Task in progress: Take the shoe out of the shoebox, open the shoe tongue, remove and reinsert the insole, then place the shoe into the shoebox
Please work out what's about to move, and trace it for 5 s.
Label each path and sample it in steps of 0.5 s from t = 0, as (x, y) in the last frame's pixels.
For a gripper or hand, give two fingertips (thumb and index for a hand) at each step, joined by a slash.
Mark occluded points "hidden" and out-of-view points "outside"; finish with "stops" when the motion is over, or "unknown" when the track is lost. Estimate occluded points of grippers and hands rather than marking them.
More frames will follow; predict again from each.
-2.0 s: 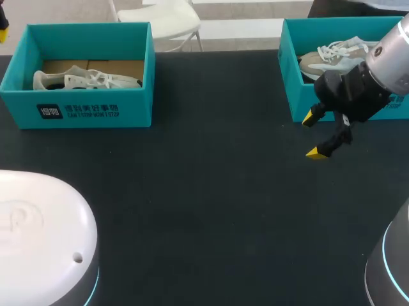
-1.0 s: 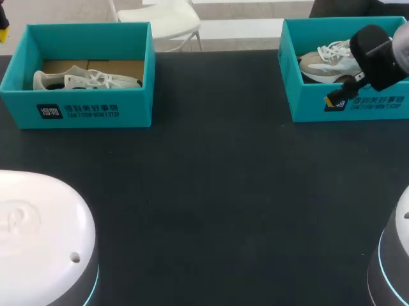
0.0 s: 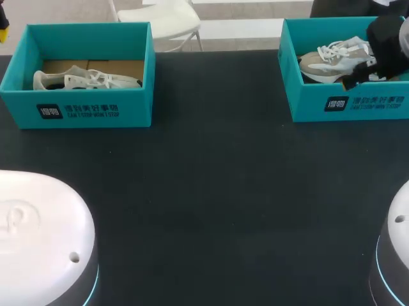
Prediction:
beige and white sneaker: (348, 62) (348, 62) (348, 62) (348, 62) (348, 62) (348, 62) (348, 62) (348, 62) (348, 62) (346, 58) (346, 46)
human hand: outside outside outside outside outside outside outside (346, 9)/(336, 15) (316, 7)/(298, 18) (302, 10)/(282, 22) (299, 12)/(279, 24)
robot's right gripper: (344, 89)/(375, 79) (358, 54)/(393, 51) (355, 53)/(389, 50) (365, 49)/(399, 48) (372, 35)/(404, 34) (379, 31)/outside (373, 39)/(403, 39) (378, 48)/(396, 47) (378, 52)/(396, 50) (386, 55)/(392, 54) (392, 46)/(395, 46)

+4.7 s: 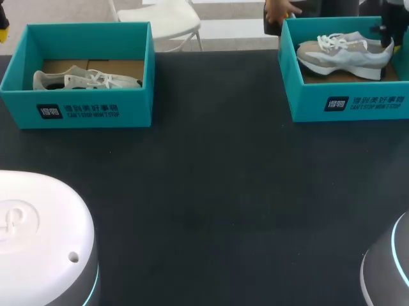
beige and white sneaker: (346, 56) (346, 40) (347, 23) (332, 27) (306, 44) (283, 62) (267, 78) (264, 83) (241, 122) (235, 151) (232, 173)
human hand: (302, 11)/(282, 23) (298, 13)/(278, 25) (294, 15)/(274, 27) (289, 15)/(271, 27) (283, 13)/(269, 26) (279, 12)/(266, 24) (279, 11)/(266, 24) (281, 10)/(269, 25) outside outside (284, 11)/(271, 23)
robot's right gripper: (388, 55)/(391, 54) (392, 38)/(395, 37) (398, 14)/(401, 13) (382, 12)/(386, 11) (363, 31)/(367, 30) (339, 58)/(344, 57) (330, 68)/(335, 67) (331, 70)/(336, 69) (303, 117)/(308, 116) (295, 145)/(299, 144) (292, 169)/(296, 169)

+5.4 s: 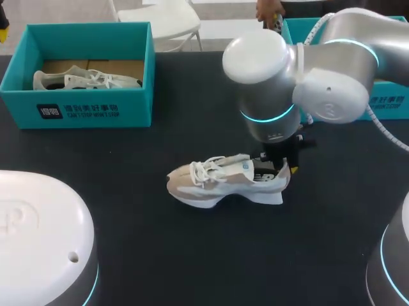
human hand: (284, 12)/(271, 27) (283, 11)/(270, 28) (280, 10)/(265, 24) (274, 9)/(259, 22) (274, 13)/(261, 26) outside (284, 11)/(271, 25) (294, 6)/(281, 19) (303, 6)/(288, 17) outside outside
robot's right gripper: (286, 174)/(290, 173) (284, 179)/(292, 178) (266, 170)/(296, 162) (264, 146)/(293, 125) (277, 152)/(291, 124) (272, 153)/(280, 125) (288, 163)/(288, 134) (307, 172)/(302, 141) (310, 174)/(302, 143) (310, 176)/(304, 144) (304, 191)/(301, 161)

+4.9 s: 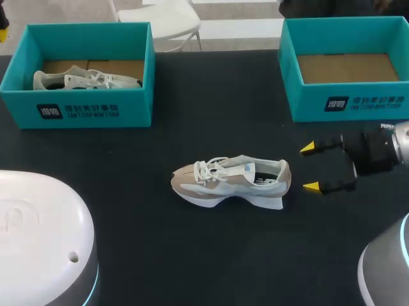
human hand: outside (301, 3)/(287, 16) (300, 3)/(286, 16) (300, 3)/(286, 17) (305, 15)/(288, 25) outside outside outside outside outside outside
robot's left gripper: (1, 43)/outside (1, 43)/outside (1, 43)/outside (1, 43)/outside (1, 43)/outside (1, 43)/outside (1, 43)/outside (18, 37)/outside (24, 37)/outside (29, 34)/(5, 50) (58, 41)/(55, 62)
robot's right gripper: (304, 188)/(302, 157) (292, 198)/(291, 169) (279, 199)/(278, 171) (268, 201)/(267, 174) (265, 200)/(263, 176) stops

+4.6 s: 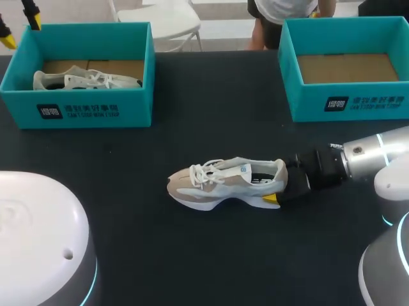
human hand: outside outside outside outside (321, 11)/(307, 22) (326, 8)/(312, 20) (321, 6)/(306, 18) (305, 4)/(292, 13) outside outside (281, 3)/(269, 10)
robot's left gripper: (36, 34)/(15, 50) (57, 42)/(58, 62) (53, 43)/(62, 63) (76, 51)/(92, 69) (113, 70)/(141, 85) (134, 88)/(167, 98) (139, 90)/(174, 95) (166, 121)/(204, 122) (194, 140)/(232, 142) (212, 157)/(249, 158) (224, 165)/(259, 168)

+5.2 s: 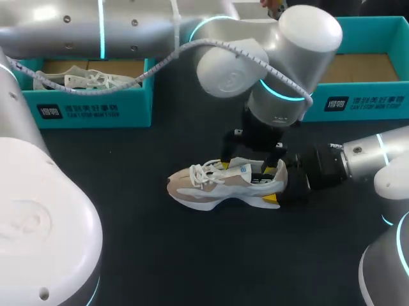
human hand: (283, 4)/(272, 13) (292, 7)/(281, 18) (280, 1)/(269, 8) (283, 2)/(272, 12) (285, 4)/(275, 16) (286, 4)/(277, 17) (284, 1)/(274, 12) (283, 1)/(274, 10) (285, 2)/(276, 12) (288, 3)/(278, 16) (291, 4)/(281, 17)
robot's left gripper: (227, 169)/(260, 172) (219, 173)/(250, 178) (208, 172)/(237, 177) (206, 171)/(213, 172) (188, 166)/(190, 166) (167, 176)/(172, 177) (148, 179)/(167, 181) (153, 167)/(186, 168) (171, 129)/(208, 136) (198, 109)/(231, 127) (229, 111)/(240, 125)

